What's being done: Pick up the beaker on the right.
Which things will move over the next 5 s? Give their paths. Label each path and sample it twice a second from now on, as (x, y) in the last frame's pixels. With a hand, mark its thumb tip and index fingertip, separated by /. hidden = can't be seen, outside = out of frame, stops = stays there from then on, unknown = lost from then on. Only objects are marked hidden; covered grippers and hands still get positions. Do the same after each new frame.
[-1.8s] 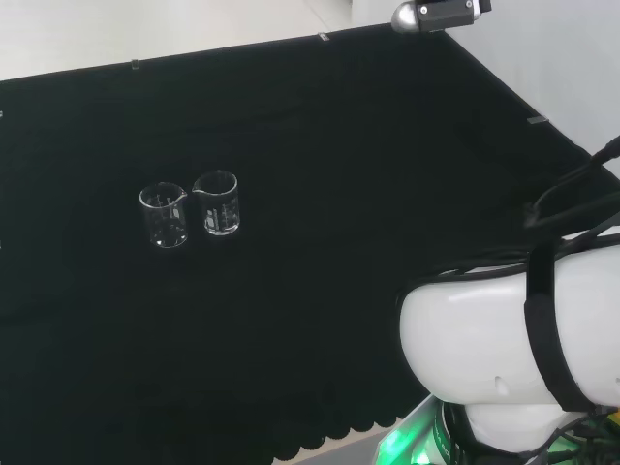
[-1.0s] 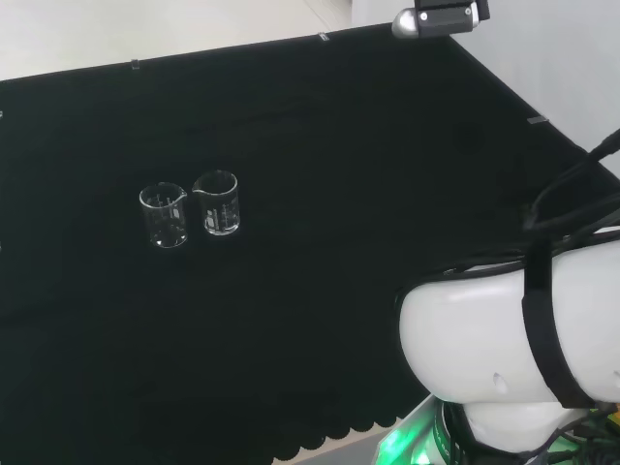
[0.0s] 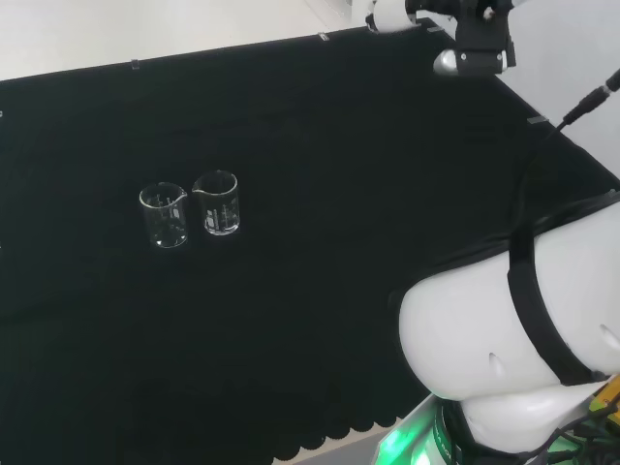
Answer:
black and white robot hand: (369, 21)/(374, 0) (348, 52)/(354, 24) (327, 82)/(334, 48) (308, 107)/(315, 69) (291, 131)/(297, 88) (279, 148)/(282, 102) (269, 161)/(270, 113) (260, 175)/(258, 125) (252, 181)/(249, 131) (245, 187)/(241, 136) (238, 192)/(233, 141)

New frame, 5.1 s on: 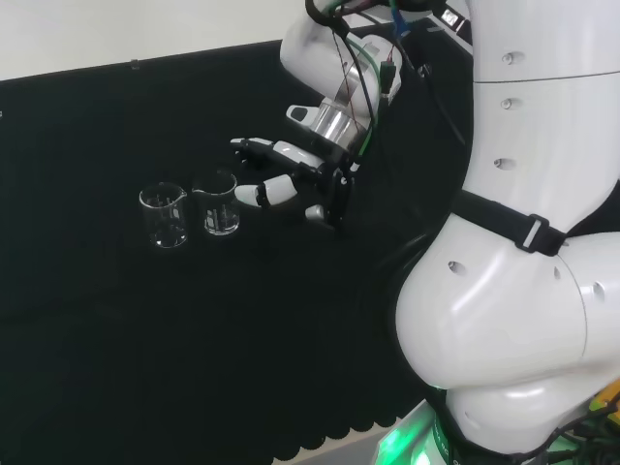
black and white robot hand: (236, 193)/(232, 142) (231, 196)/(226, 150) (225, 198)/(220, 151) (219, 206)/(213, 151) (217, 211)/(213, 152) (216, 212)/(214, 152) (213, 213)/(214, 154) (211, 214)/(213, 156) (209, 214)/(211, 158) (208, 214)/(209, 160) (207, 214)/(207, 163)

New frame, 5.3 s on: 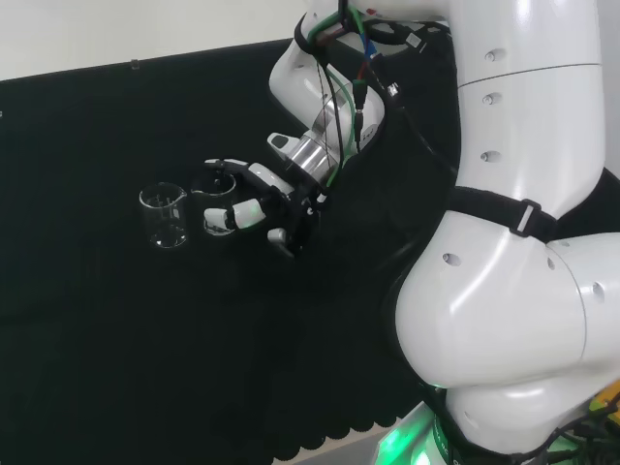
clear glass beaker with liquid: (216, 203) (215, 203) (215, 204) (214, 204) (214, 204) (214, 204) (214, 204) (213, 205) (210, 206) (208, 193) (222, 181)
black and white robot hand: (205, 215)/(205, 164) (205, 215)/(204, 169) (204, 215)/(203, 171) (202, 216)/(202, 173) (201, 216)/(201, 175) (200, 216)/(199, 178) (200, 215)/(197, 181) (197, 216)/(196, 183) (190, 218)/(197, 185) (187, 207)/(195, 172) (202, 194)/(208, 158)

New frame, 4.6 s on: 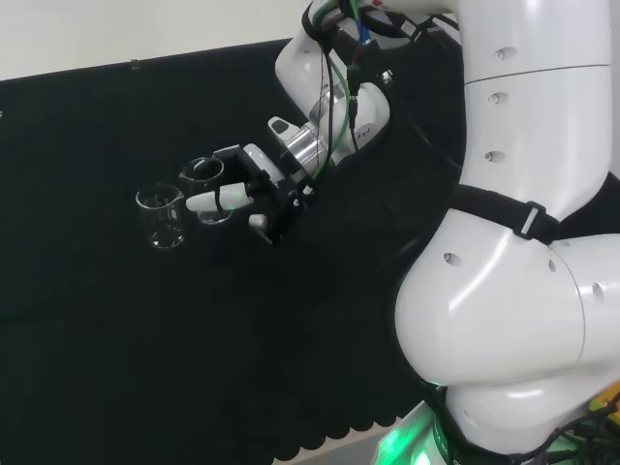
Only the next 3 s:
clear glass beaker with liquid: (207, 190) (226, 178) (231, 176) (234, 174) (232, 171) stops
black and white robot hand: (187, 203)/(195, 169) (205, 192)/(211, 156) (211, 190)/(216, 153) (214, 188)/(218, 150) (213, 187)/(216, 148) (212, 185)/(214, 146) (211, 184)/(213, 144)

